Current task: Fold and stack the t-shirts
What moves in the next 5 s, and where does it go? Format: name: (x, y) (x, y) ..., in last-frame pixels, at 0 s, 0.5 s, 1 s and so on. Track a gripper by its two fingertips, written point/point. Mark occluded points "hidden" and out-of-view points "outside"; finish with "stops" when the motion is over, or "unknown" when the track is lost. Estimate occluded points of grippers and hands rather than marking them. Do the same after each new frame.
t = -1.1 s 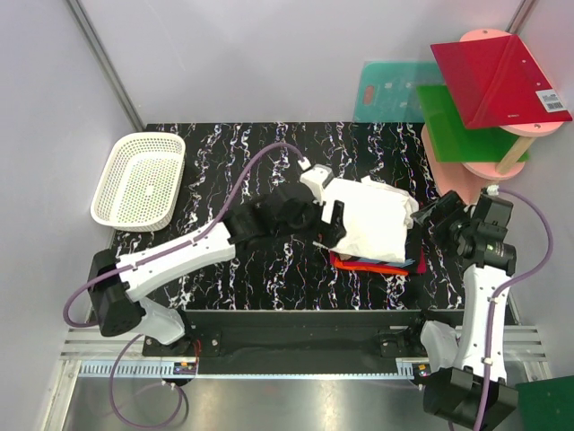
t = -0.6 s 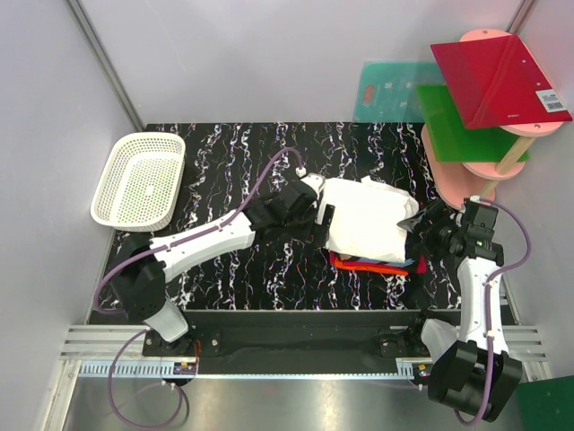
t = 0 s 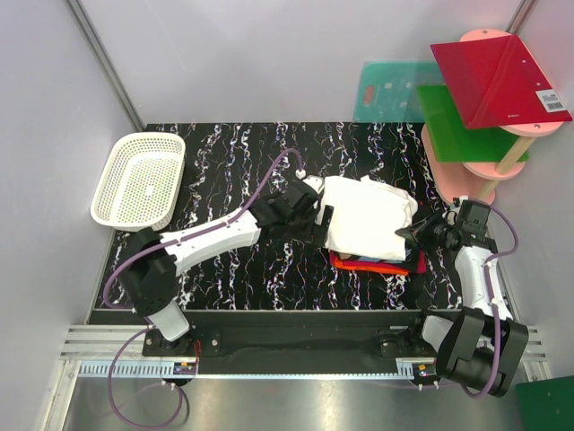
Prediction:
robot's left gripper: (297, 229)/(325, 237) (295, 231)/(324, 239) (294, 233)/(323, 241) (293, 236)/(321, 243) (293, 238)/(321, 245) (293, 238)/(321, 245) (294, 233)/(323, 240) (349, 202)/(349, 202) (363, 226)/(363, 226) (365, 231)/(365, 231) (355, 218)/(358, 218)
robot's right gripper: (398, 233)/(398, 233) (396, 214)/(407, 228) (395, 221)/(407, 236) (398, 227)/(398, 227) (410, 210)/(410, 210) (416, 228)/(416, 228) (410, 218)/(429, 236) (418, 208)/(418, 208) (394, 204)/(394, 204) (381, 204)/(381, 204) (387, 187)/(387, 187)

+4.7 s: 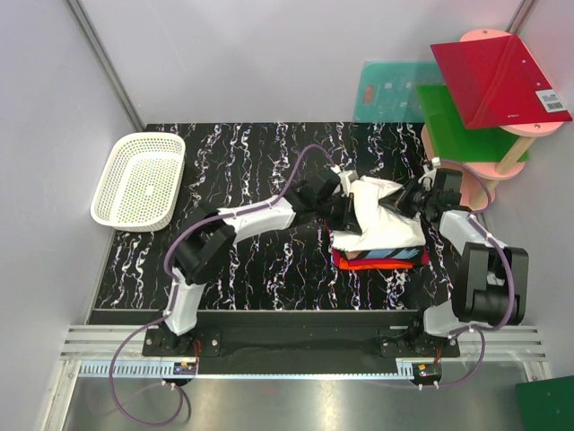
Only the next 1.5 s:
robot's left gripper: (362, 231)/(362, 231) (366, 226)/(366, 226) (331, 251)/(358, 266) (323, 234)/(351, 249)
robot's right gripper: (380, 201)/(380, 201) (401, 182)/(401, 182) (393, 208)/(404, 213) (387, 206)/(410, 217)

